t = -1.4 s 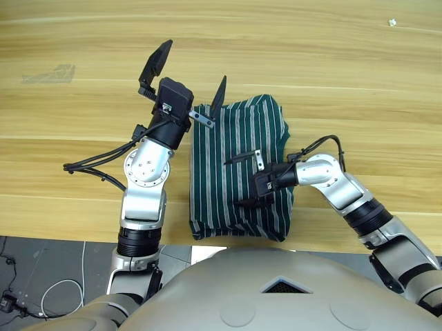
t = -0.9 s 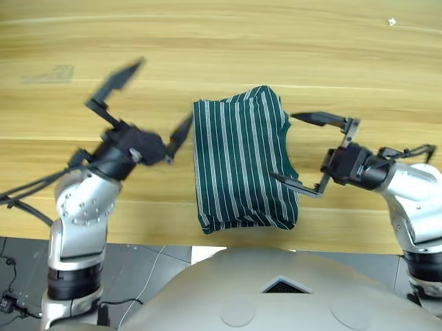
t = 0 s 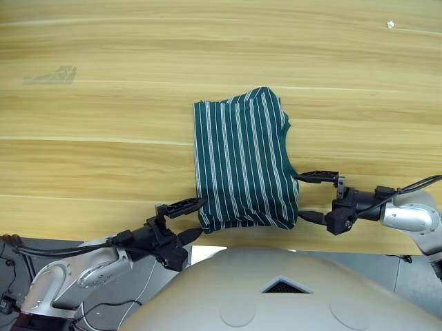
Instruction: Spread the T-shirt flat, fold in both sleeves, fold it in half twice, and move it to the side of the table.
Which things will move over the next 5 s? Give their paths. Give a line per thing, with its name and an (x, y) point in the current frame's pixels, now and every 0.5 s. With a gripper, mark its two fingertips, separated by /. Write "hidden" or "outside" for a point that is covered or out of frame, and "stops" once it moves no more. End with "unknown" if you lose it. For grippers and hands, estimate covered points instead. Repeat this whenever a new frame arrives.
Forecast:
green striped T-shirt: (244, 161) (244, 161) (244, 163) (242, 161) (241, 159) (239, 158) (239, 157) (232, 139) (226, 131) (229, 127) (229, 126)
left gripper: (207, 200)/(202, 230) (205, 188)/(205, 219) (207, 197)/(206, 221) (203, 202)/(202, 219) (199, 207)/(198, 216) (196, 210)/(196, 214) (194, 193)/(193, 198) (181, 128)/(180, 133) (172, 109)/(176, 115) (141, 89)/(161, 101) (98, 41)/(132, 42)
right gripper: (294, 177)/(297, 213) (287, 181)/(291, 218) (282, 194)/(287, 221) (287, 189)/(291, 208) (293, 185)/(296, 196) (299, 179)/(300, 184) (298, 157)/(300, 163) (276, 99)/(277, 105) (270, 91)/(268, 99) (273, 73)/(264, 93) (233, 81)/(228, 111)

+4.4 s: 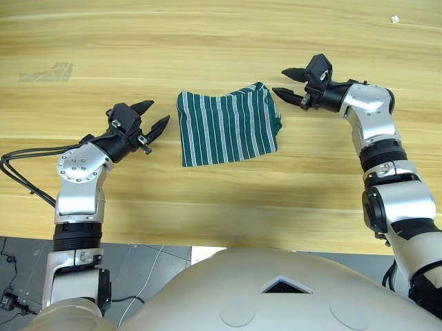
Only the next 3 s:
green striped T-shirt: (229, 127) (229, 127) (231, 124) (322, 112) (386, 120) (396, 119) (396, 119)
left gripper: (153, 101)/(169, 116) (93, 40)/(126, 41) (122, 43)/(155, 46) (119, 55)/(153, 59) (124, 62)/(159, 67) (140, 52)/(175, 58) (144, 34)/(182, 40)
right gripper: (282, 72)/(272, 88) (238, 80)/(232, 111) (213, 83)/(211, 110) (338, 72)/(322, 94) (428, 79)/(410, 92) (405, 52)/(389, 60) (349, 32)/(315, 36)

